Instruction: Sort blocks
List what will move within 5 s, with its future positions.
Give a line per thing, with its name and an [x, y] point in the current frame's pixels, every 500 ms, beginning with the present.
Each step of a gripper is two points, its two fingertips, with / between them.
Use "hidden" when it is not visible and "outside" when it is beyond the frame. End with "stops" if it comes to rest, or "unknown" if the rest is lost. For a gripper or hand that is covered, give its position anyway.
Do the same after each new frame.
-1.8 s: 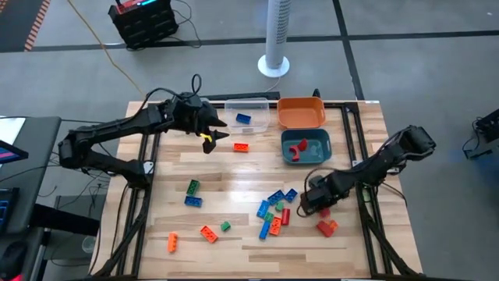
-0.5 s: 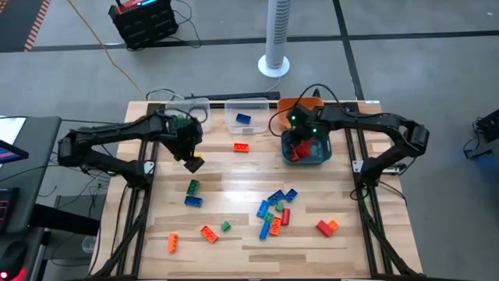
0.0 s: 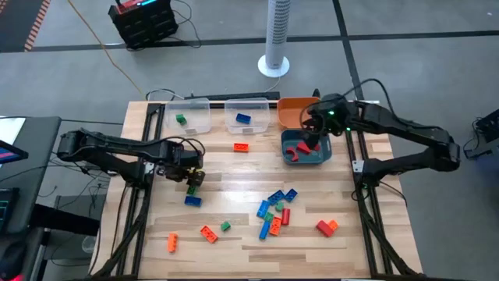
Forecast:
green rectangular brick: [193, 187] [193, 188] [194, 185] [204, 172] [205, 150] [197, 118] [199, 114] hidden hidden hidden hidden
robot's left gripper: [183, 180]/[193, 183] [188, 179]/[200, 182] [190, 184]/[199, 187] [197, 181]/[202, 184] [213, 139]/[217, 142] [194, 110]/[199, 112] [192, 103]/[201, 107] [219, 123]/[221, 132] [222, 138]/[224, 147] [219, 137]/[221, 146] [219, 135]/[221, 145]
robot's right gripper: [297, 132]/[303, 125] [298, 140]/[303, 131] [299, 140]/[304, 131] [300, 140]/[306, 132] [299, 141]/[307, 133] [289, 143]/[297, 136] [285, 145]/[293, 138] [286, 180]/[291, 171] [293, 199]/[293, 188] [293, 199]/[289, 188] [293, 201]/[288, 190]

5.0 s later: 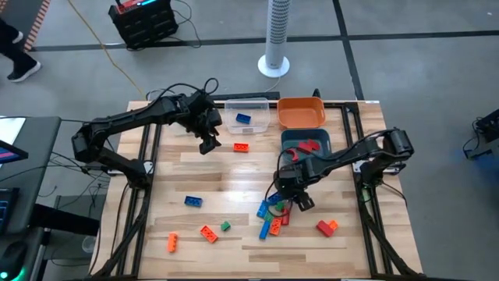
robot's left gripper: [219, 135]/[221, 145] [216, 136]/[218, 146] [219, 134]/[221, 144] [221, 132]/[224, 141] [221, 133]/[224, 142] [220, 134]/[223, 143] [220, 135]/[223, 144] [213, 140]/[216, 149] [208, 148]/[209, 157] [210, 150]/[211, 159] [197, 155]/[197, 164]
robot's right gripper: [293, 201]/[288, 190] [292, 199]/[289, 193] [283, 184]/[283, 179] [256, 144]/[257, 140] [246, 121]/[248, 117] [247, 122]/[249, 118] [247, 119]/[250, 115] [246, 119]/[253, 112] [247, 127]/[253, 119] [238, 153]/[241, 143] [239, 148]/[241, 139]

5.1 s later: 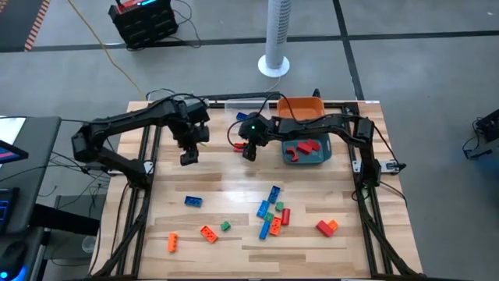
orange rectangular brick: [241, 147] [241, 148] [241, 148] [243, 144] [260, 130] [288, 117] [296, 121] stops
robot's left gripper: [196, 154]/[196, 163] [191, 152]/[192, 161] [190, 151]/[191, 161] [189, 150]/[190, 159] [204, 143]/[205, 154] [211, 139]/[213, 149] [211, 140]/[213, 150] [210, 144]/[212, 153] [210, 147]/[212, 156] [216, 142]/[217, 152] [216, 139]/[216, 150]
robot's right gripper: [238, 148]/[241, 138] [241, 155]/[245, 146] [244, 154]/[246, 149] [247, 149]/[248, 144] [264, 138]/[266, 133] [291, 122]/[295, 119] [298, 119]/[304, 116] [293, 122]/[299, 116] [282, 162]/[286, 155] [300, 203]/[307, 198] [316, 224]/[322, 217]

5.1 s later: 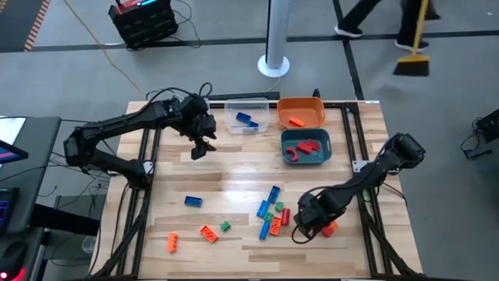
long red block: [324, 229] [324, 229] [325, 229] [326, 229] [325, 227] [315, 221] [310, 217] hidden hidden hidden hidden
robot's right gripper: [315, 224]/[322, 217] [316, 228]/[325, 218] [317, 232]/[325, 223] [319, 228]/[327, 219] [317, 225]/[321, 220] [308, 216]/[311, 213] [299, 200]/[301, 197] [307, 219]/[312, 205] [312, 227]/[314, 213] [300, 212]/[301, 208] [302, 169]/[305, 166]

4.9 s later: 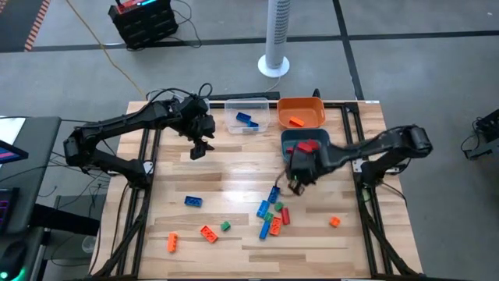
small square orange brick: [334, 222] [334, 222] [334, 222] [334, 222] [334, 222] [334, 222] hidden hidden [334, 232] [334, 232] hidden
robot's left gripper: [214, 138]/[214, 149] [210, 141]/[211, 151] [209, 142]/[210, 152] [210, 141]/[211, 151] [199, 159]/[199, 168] [204, 158]/[204, 168] [203, 158]/[204, 168] [200, 160]/[200, 170] [200, 160]/[200, 170] [200, 160]/[200, 169] [202, 156]/[202, 166]
robot's right gripper: [301, 176]/[304, 173] [302, 152]/[308, 149] [301, 155]/[311, 147] [299, 177]/[309, 168] [305, 203]/[315, 194] [334, 224]/[344, 215] [331, 229]/[338, 217] [326, 233]/[334, 222] [323, 223]/[328, 217] [327, 221]/[343, 220] [330, 233]/[348, 233]

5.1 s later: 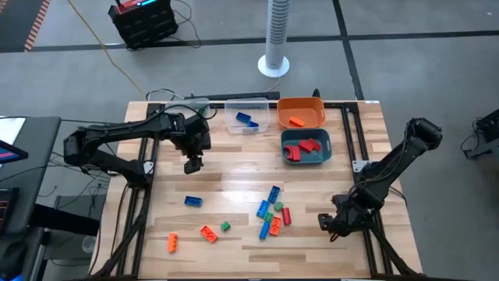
small square orange brick: hidden [334, 232] hidden hidden hidden [324, 205] [325, 200] hidden hidden [309, 195] [289, 201]
robot's left gripper: [203, 156]/[203, 166] [204, 147]/[206, 157] [203, 147]/[207, 156] [203, 147]/[207, 156] [203, 147]/[207, 156] [203, 148]/[207, 157] [201, 149]/[206, 157] [196, 151]/[201, 160] stops
robot's right gripper: [331, 233]/[348, 233] [327, 226]/[344, 225] [334, 234]/[351, 232] [327, 236]/[342, 235] [331, 235]/[339, 234] [331, 232]/[336, 230] [326, 203]/[337, 194] [324, 202]/[333, 190] [323, 207]/[330, 194] [322, 199]/[324, 196] [304, 172]/[305, 171]

